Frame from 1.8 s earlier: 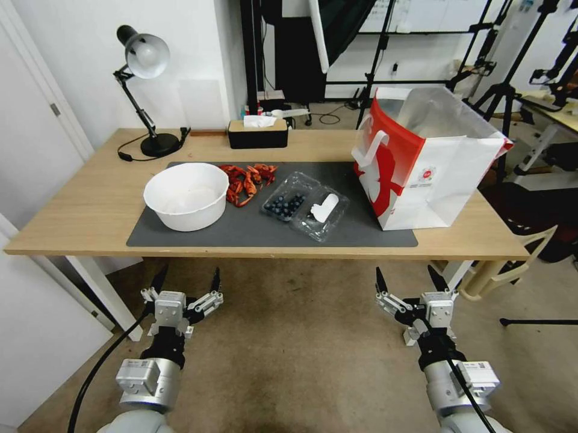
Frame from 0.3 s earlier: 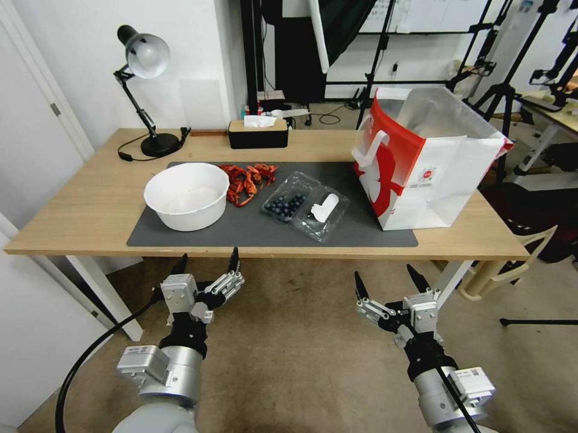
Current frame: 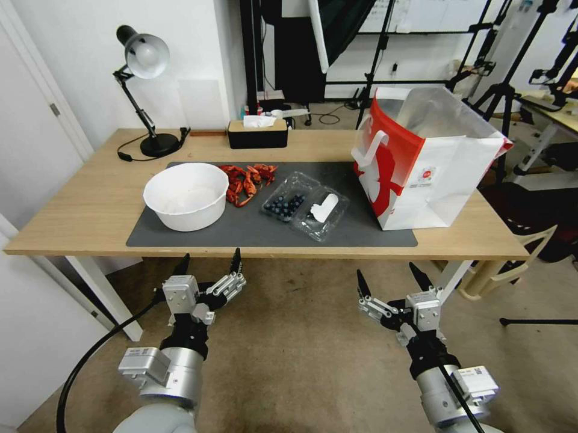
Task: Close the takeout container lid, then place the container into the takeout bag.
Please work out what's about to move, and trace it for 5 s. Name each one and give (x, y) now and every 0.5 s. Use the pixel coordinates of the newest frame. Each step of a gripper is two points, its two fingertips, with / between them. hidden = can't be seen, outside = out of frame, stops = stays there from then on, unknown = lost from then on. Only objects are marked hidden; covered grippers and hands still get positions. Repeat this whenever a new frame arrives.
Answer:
robot's left gripper: (188, 255)/(236, 248) (193, 256)/(241, 252) (194, 258)/(241, 254) (188, 260)/(236, 256) (180, 265)/(227, 260) (180, 268)/(226, 263) (180, 270)/(226, 265) stops
robot's right gripper: (406, 267)/(356, 274) (410, 264)/(359, 271) (400, 260)/(354, 262) (349, 231)/(323, 220) (295, 228)/(267, 216) (289, 225)/(261, 207) (290, 227)/(262, 208) (295, 227)/(268, 207) (300, 228)/(274, 208) (306, 225)/(280, 204) (317, 219)/(292, 197)

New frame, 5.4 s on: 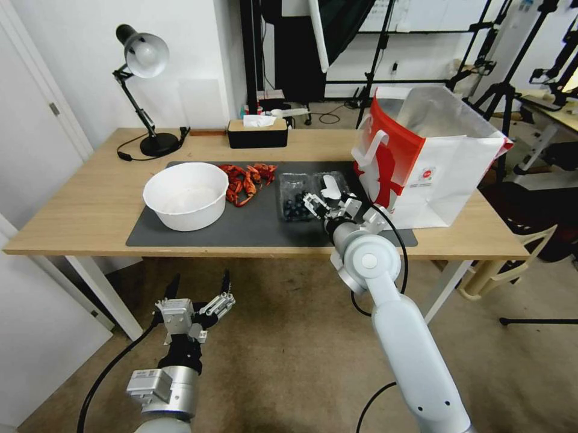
robot's right gripper: (328, 216)/(305, 193) (342, 223)/(315, 204) (415, 214)/(370, 217) (411, 268)/(365, 271) (405, 269)/(360, 273) (382, 251)/(343, 251) (331, 227)/(311, 204) (326, 222)/(314, 192) (328, 221)/(317, 191) (326, 220)/(316, 189) (324, 218)/(314, 188)

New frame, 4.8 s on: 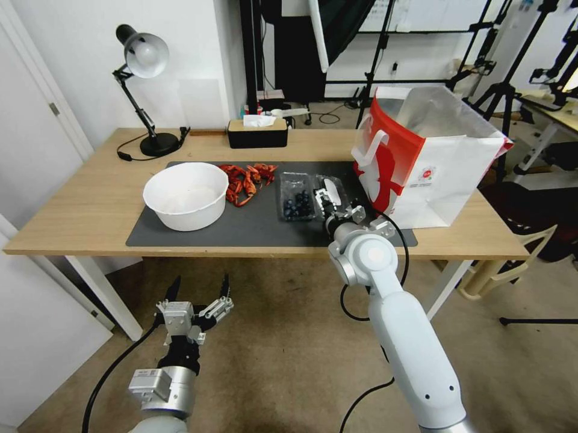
clear plastic container of blueberries: (314, 197) (313, 197) (314, 192) (312, 191) (304, 189) (299, 191) stops
robot's left gripper: (181, 277)/(227, 274) (181, 278)/(227, 275) (180, 279)/(226, 275) (181, 279)/(226, 275) (181, 280)/(227, 276) (182, 280)/(227, 276) (183, 279)/(228, 276) (190, 273)/(234, 272) (206, 247)/(241, 240) (234, 225)/(251, 204) (249, 216)/(264, 192)
robot's right gripper: (325, 221)/(315, 190) (324, 214)/(315, 183) (340, 201)/(320, 176) (346, 186)/(317, 171) (322, 180)/(294, 170) (302, 184)/(281, 168) (297, 191)/(282, 166) (303, 193)/(293, 170) (303, 188)/(299, 180) (300, 191)/(300, 191) (300, 197)/(300, 196)

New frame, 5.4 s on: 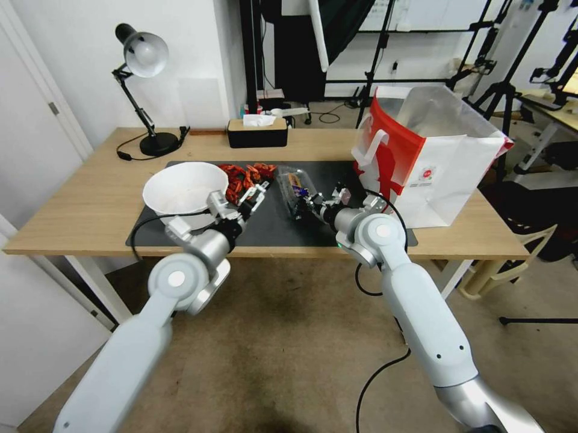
clear plastic container of blueberries: (299, 192) (298, 192) (299, 192) (300, 192) (301, 192) (302, 192) (303, 193) (305, 191) (303, 182) (303, 157) (329, 82)
robot's left gripper: (260, 203)/(275, 178) (274, 205)/(293, 182) (275, 205)/(296, 185) (282, 205)/(303, 185) (286, 206)/(306, 187) (293, 201)/(302, 193) (297, 198)/(297, 198) (296, 193)/(296, 193) (295, 185)/(295, 185) (289, 162)/(289, 162) (312, 74)/(312, 74)
robot's right gripper: (302, 198)/(302, 198) (303, 200)/(303, 200) (305, 200)/(305, 200) (306, 202)/(306, 201) (307, 202)/(307, 202) (308, 203)/(308, 203) (309, 202)/(309, 202) (325, 203)/(325, 203) (360, 203)/(351, 203) (386, 233)/(352, 239) (385, 264)/(343, 271)

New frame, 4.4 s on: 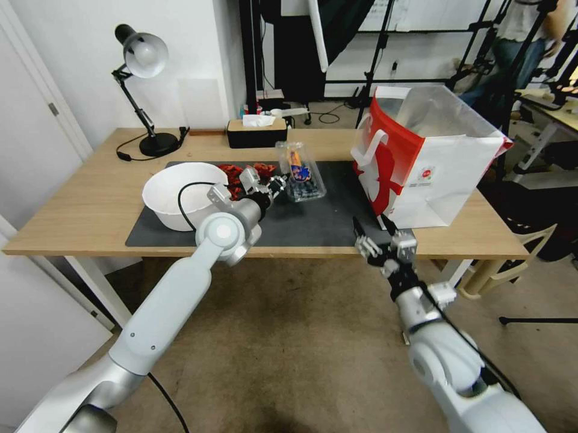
clear plastic container of blueberries: (301, 172) (314, 94) (387, 34) (461, 43) (463, 81) (427, 121) (421, 128) stops
robot's left gripper: (289, 170)/(289, 170) (303, 100)/(303, 100) (372, 28)/(373, 28) (429, 43)/(429, 43) (451, 63)/(461, 68) (411, 49)/(446, 63) (333, 87)/(375, 102) (250, 141)/(290, 153) (190, 201)/(233, 208) (162, 263)/(208, 261) (164, 262)/(209, 260)
robot's right gripper: (384, 222)/(354, 227) (386, 260)/(344, 267) (383, 269)/(341, 276) (382, 268)/(341, 274) (384, 265)/(342, 271) (383, 263)/(342, 269) (385, 262)/(343, 267) (388, 258)/(346, 263) (399, 253)/(356, 257) (413, 250)/(370, 253) (412, 253)/(369, 255)

